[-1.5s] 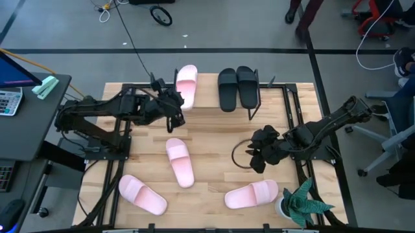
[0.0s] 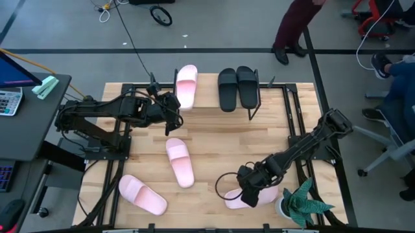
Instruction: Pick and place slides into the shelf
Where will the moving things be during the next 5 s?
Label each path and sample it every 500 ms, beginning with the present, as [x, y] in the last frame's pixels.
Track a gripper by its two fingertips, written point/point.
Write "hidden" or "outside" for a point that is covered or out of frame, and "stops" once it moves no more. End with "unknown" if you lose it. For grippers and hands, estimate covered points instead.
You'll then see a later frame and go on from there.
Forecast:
pink slide sandal: [252, 195] [252, 188] [253, 181] [250, 173] [248, 171] [248, 171] [246, 168] [242, 166] [240, 164] stops
robot's right gripper: [248, 194]/[250, 190] [247, 206]/[248, 201] [255, 191]/[257, 187] [244, 169]/[246, 165] [247, 180]/[248, 177] [255, 196]/[256, 192] [262, 183]/[262, 182] [256, 158]/[256, 158] [248, 158]/[249, 158] [243, 167]/[245, 162] [240, 159]/[242, 153]

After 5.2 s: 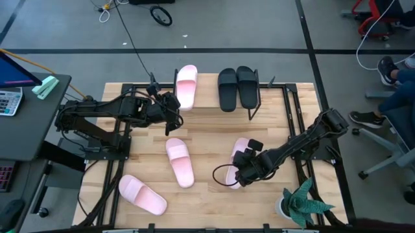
pink slide sandal: [239, 163] [240, 161] [241, 160] [225, 151] [215, 117] [208, 83] [208, 83] [208, 84] [209, 87] stops
robot's left gripper: [176, 99]/[177, 101] [176, 99]/[177, 101] [176, 99]/[177, 101] [176, 99]/[177, 101] [171, 86]/[171, 87] [167, 80]/[167, 80] stops
robot's right gripper: [239, 161]/[241, 154] [239, 157]/[241, 151] [240, 152]/[242, 149] [225, 145]/[225, 145] [209, 96]/[209, 96] [209, 72]/[209, 72] [212, 73]/[213, 73] [207, 78]/[209, 75] [209, 80]/[211, 76] [207, 84]/[210, 78] [206, 85]/[208, 79]

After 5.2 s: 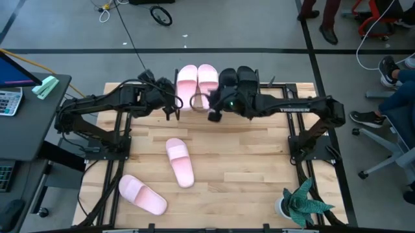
pink slide sandal: [180, 162] [180, 162] [180, 162] [180, 162] [180, 162] [180, 162] [181, 162] [182, 159] [187, 155] [206, 147] [225, 138]
robot's left gripper: [168, 84]/[168, 84] [171, 108]/[171, 108] [172, 112]/[173, 112] [173, 112]/[173, 113] [172, 142]/[172, 142] [170, 145]/[170, 145] [167, 144]/[167, 144] stops
robot's right gripper: [206, 96]/[208, 91] [208, 125]/[208, 125] [211, 112]/[211, 112] [210, 112]/[210, 112] [205, 140]/[205, 140] [192, 172]/[191, 169] [179, 161]/[177, 155] [180, 156]/[178, 150] [183, 149]/[183, 147] [217, 143]/[217, 143] [235, 133]/[235, 133]

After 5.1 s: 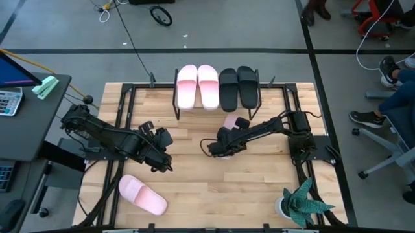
pink slide sandal: [228, 137] [232, 138] [228, 144] [229, 139] [229, 139] [229, 139] [229, 139] [231, 124] [233, 111] stops
robot's left gripper: [165, 142]/[165, 143] [165, 142]/[165, 143] [165, 142]/[165, 143] [165, 142]/[165, 143] [165, 141]/[166, 142] [166, 142]/[166, 142] [166, 142]/[166, 142] [166, 142]/[166, 142] [166, 142]/[166, 142] [166, 141]/[166, 142] [158, 166]/[159, 167]
robot's right gripper: [237, 131]/[237, 130] [236, 129]/[237, 127] [233, 135]/[235, 133] [234, 135]/[236, 132] [231, 159]/[231, 159] [229, 167]/[229, 166] [228, 164]/[228, 164] [224, 145]/[224, 145] [226, 132]/[226, 132] [221, 143]/[221, 143] [223, 148]/[223, 148]

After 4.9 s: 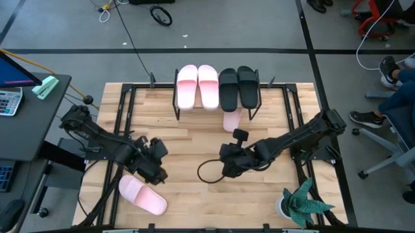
pink slide sandal: [143, 195] hidden [143, 195] [143, 195] [143, 196] [161, 189] [190, 167] [202, 143] [208, 130] [208, 127] [208, 126]
robot's left gripper: [161, 159]/[161, 160] [154, 183]/[157, 187] [137, 186]/[143, 191] [136, 188]/[142, 193] [134, 188]/[136, 190] [155, 188]/[156, 188] [194, 154]/[194, 154] [207, 130]/[207, 130] [208, 117]/[210, 121] [216, 133]/[218, 138] [227, 150]/[227, 150]
robot's right gripper: [223, 148]/[223, 148] [225, 147]/[225, 147] [226, 147]/[226, 147] [228, 147]/[228, 147] [228, 147]/[228, 146] [239, 148]/[239, 147] [256, 161]/[257, 161] [255, 168]/[255, 167] stops

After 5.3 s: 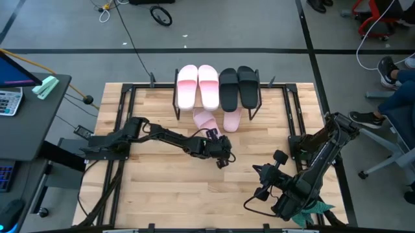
pink slide sandal: [208, 87] [208, 87] [208, 87] [208, 87] [208, 87] [208, 87] [208, 87] [208, 87] [208, 87] [204, 86] [196, 88]
pink slide sandal: [233, 111] [233, 111] [233, 111] [233, 111] [233, 111] [233, 111] [233, 111] [233, 111] [233, 111] [227, 109] [220, 109]
pink slide sandal: [208, 126] [207, 123] [204, 112] [204, 107] [204, 107] [204, 107] [204, 107] [204, 107] [204, 107] [202, 107] [198, 107]
pink slide sandal: [187, 87] [187, 87] [187, 87] [187, 87] [187, 87] [187, 87] [187, 87] [187, 87] [187, 87] [183, 87] [175, 87]
black slide sandal: [228, 90] [228, 90] [228, 90] [228, 90] [228, 90] [228, 90] [228, 90] [228, 90] [228, 90] [224, 89] [216, 90]
black slide sandal: [248, 87] [248, 87] [248, 87] [248, 87] [248, 87] [248, 87] [248, 87] [248, 87] [248, 87] [243, 86] [235, 88]
wood and metal shoe shelf: [217, 95] [217, 95] [217, 95] [217, 95] [217, 95] [217, 95] [217, 95] [217, 95] [217, 95] [212, 93] [204, 95]
robot's left gripper: [225, 146]/[225, 146] [215, 142]/[215, 142] [205, 131]/[205, 131] [208, 130]/[208, 130] [203, 132]/[203, 132] [214, 132]/[214, 132] [211, 123]/[211, 123] [208, 120]/[208, 120] [205, 119]/[206, 119] [203, 119]/[203, 119] [199, 120]/[199, 120]
robot's right gripper: [253, 166]/[253, 165] [252, 166]/[253, 166] [252, 166]/[253, 166] [252, 166]/[253, 166] [252, 167]/[252, 167] [248, 153]/[249, 153] [241, 135]/[241, 135] [240, 126]/[240, 126] [242, 119]/[242, 119] [236, 116]/[236, 116] [227, 119]/[227, 119]

